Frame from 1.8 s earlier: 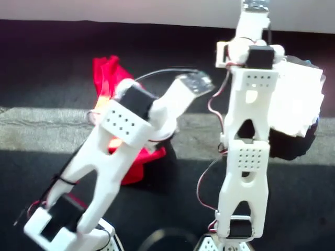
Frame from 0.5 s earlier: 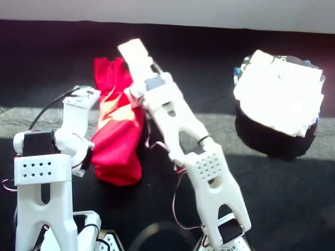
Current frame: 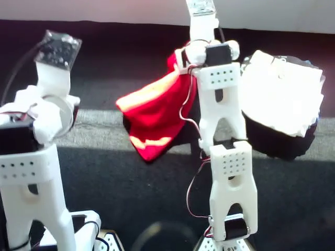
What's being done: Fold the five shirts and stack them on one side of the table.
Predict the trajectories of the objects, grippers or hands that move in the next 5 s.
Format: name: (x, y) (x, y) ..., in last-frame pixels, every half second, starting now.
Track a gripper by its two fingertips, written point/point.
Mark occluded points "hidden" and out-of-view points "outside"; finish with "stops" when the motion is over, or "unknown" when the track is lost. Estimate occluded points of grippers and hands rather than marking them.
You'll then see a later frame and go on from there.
red T-shirt: (160, 106) (178, 112) (178, 110) (178, 110) (179, 110) (174, 107) (166, 101) (138, 108) (131, 103) (134, 101) (140, 104)
left gripper: (74, 117)/(67, 117) (111, 98)/(98, 98) (141, 101)/(131, 101) (161, 130)/(144, 120) (161, 133)/(152, 128) (149, 125)/(145, 123) (131, 114)/(128, 112) (92, 118)/(88, 118) (76, 120)/(72, 120) (68, 112)/(64, 112) (59, 100)/(55, 100)
right gripper: (184, 67)/(187, 66) (197, 70)/(202, 69) (236, 65)/(246, 65) (237, 69)/(248, 70) (237, 69)/(248, 70) (234, 70)/(246, 70) (229, 71)/(243, 72) (176, 95)/(191, 92) (165, 83)/(173, 80) (173, 64)/(177, 62) (184, 48)/(189, 46)

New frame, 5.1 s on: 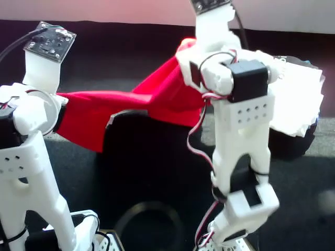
red T-shirt: (141, 105) (137, 120) (139, 122) (140, 123) (140, 123) (142, 122) (148, 124) (150, 132) (152, 130) (155, 124) (159, 118)
left gripper: (58, 98)/(53, 97) (75, 119)/(71, 119) (79, 122)/(75, 122) (82, 125)/(79, 124) (82, 125)/(79, 124) (88, 130)/(81, 129) (103, 147)/(90, 144) (117, 164)/(101, 157) (118, 166)/(108, 161) (98, 151)/(94, 150) (58, 127)/(54, 127)
right gripper: (186, 45)/(191, 43) (172, 93)/(176, 91) (182, 103)/(192, 101) (190, 118)/(204, 115) (192, 129)/(200, 127) (202, 122)/(206, 121) (217, 106)/(221, 105) (220, 107)/(224, 107) (221, 106)/(224, 106) (233, 96)/(238, 96) (262, 74)/(269, 74)

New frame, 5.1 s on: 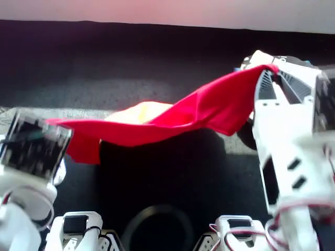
red T-shirt: (160, 117) (177, 156) (175, 156) (159, 127) (154, 118) (156, 122) (159, 128) (160, 133) (160, 137) stops
left gripper: (50, 122)/(46, 122) (43, 127)/(38, 121) (30, 116)/(24, 110) (51, 75)/(46, 72) (66, 60)/(62, 58) (77, 77)/(73, 75) (87, 104)/(83, 103) (89, 123)/(85, 122) (92, 128)/(88, 127) (88, 128)/(85, 127) (85, 127)/(82, 126)
right gripper: (267, 70)/(275, 70) (328, 104)/(334, 101) (334, 121)/(334, 123) (261, 63)/(264, 62) (218, 48)/(222, 46) (205, 69)/(209, 67) (204, 94)/(208, 92) (209, 124)/(213, 122) (216, 157)/(220, 156) (216, 163)/(221, 161) (217, 168)/(221, 167)

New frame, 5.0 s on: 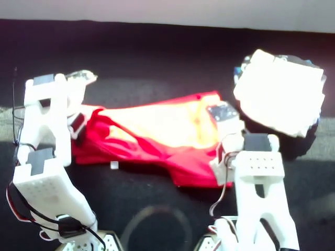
red T-shirt: (158, 138) (158, 138) (156, 136) (153, 126) (153, 125) (153, 125) (153, 125) (153, 125) (153, 124) (149, 118) (146, 116)
left gripper: (85, 127)/(82, 126) (93, 117)/(89, 116) (96, 108)/(92, 107) (80, 98)/(74, 98) (76, 96)/(63, 97) (84, 116)/(73, 117) (96, 136)/(87, 135) (95, 136)/(89, 135) (95, 136)/(90, 135) (95, 136)/(90, 135) (90, 132)/(86, 135)
right gripper: (217, 168)/(221, 167) (206, 138)/(210, 137) (200, 112)/(204, 110) (206, 101)/(213, 99) (204, 96)/(216, 93) (200, 115)/(212, 111) (189, 151)/(201, 145) (186, 162)/(195, 156) (190, 149)/(195, 145) (190, 115)/(194, 112) (195, 92)/(200, 88)

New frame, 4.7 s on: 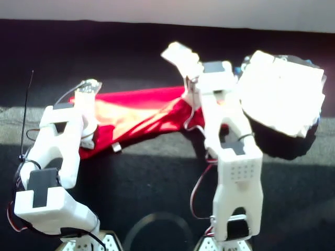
red T-shirt: (147, 116) (146, 116) (144, 116) (144, 116) (142, 116) (135, 115) (127, 115) (126, 115) (146, 112) (151, 115) (151, 116)
left gripper: (95, 136)/(90, 135) (87, 129)/(83, 134) (78, 121)/(76, 133) (78, 117)/(76, 127) (84, 115)/(82, 119) (92, 107)/(90, 110) (100, 100)/(98, 102) (117, 96)/(114, 97) (170, 104)/(167, 104) (171, 84)/(162, 84) (115, 86)/(106, 88)
right gripper: (188, 99)/(192, 96) (199, 87)/(206, 83) (211, 75)/(220, 70) (210, 71)/(220, 66) (203, 77)/(213, 73) (210, 101)/(220, 97) (217, 124)/(226, 121) (223, 146)/(232, 143) (223, 162)/(233, 159) (218, 156)/(228, 153) (180, 135)/(190, 131)

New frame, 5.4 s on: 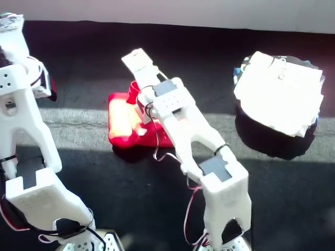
left gripper: (61, 94)/(54, 98) (58, 93)/(53, 97) (57, 93)/(52, 97) (57, 93)/(52, 97) (57, 93)/(52, 97) (57, 93)/(52, 97) (83, 95)/(78, 98) (123, 101)/(119, 100) (124, 100)/(120, 100) (115, 98)/(112, 98) (119, 110)/(115, 110)
right gripper: (143, 116)/(152, 111) (162, 115)/(168, 112) (178, 116)/(183, 114) (171, 107)/(178, 104) (162, 96)/(170, 93) (175, 95)/(180, 93) (162, 94)/(168, 92) (169, 117)/(173, 116) (178, 121)/(182, 119) (177, 103)/(181, 102) (175, 98)/(179, 96)

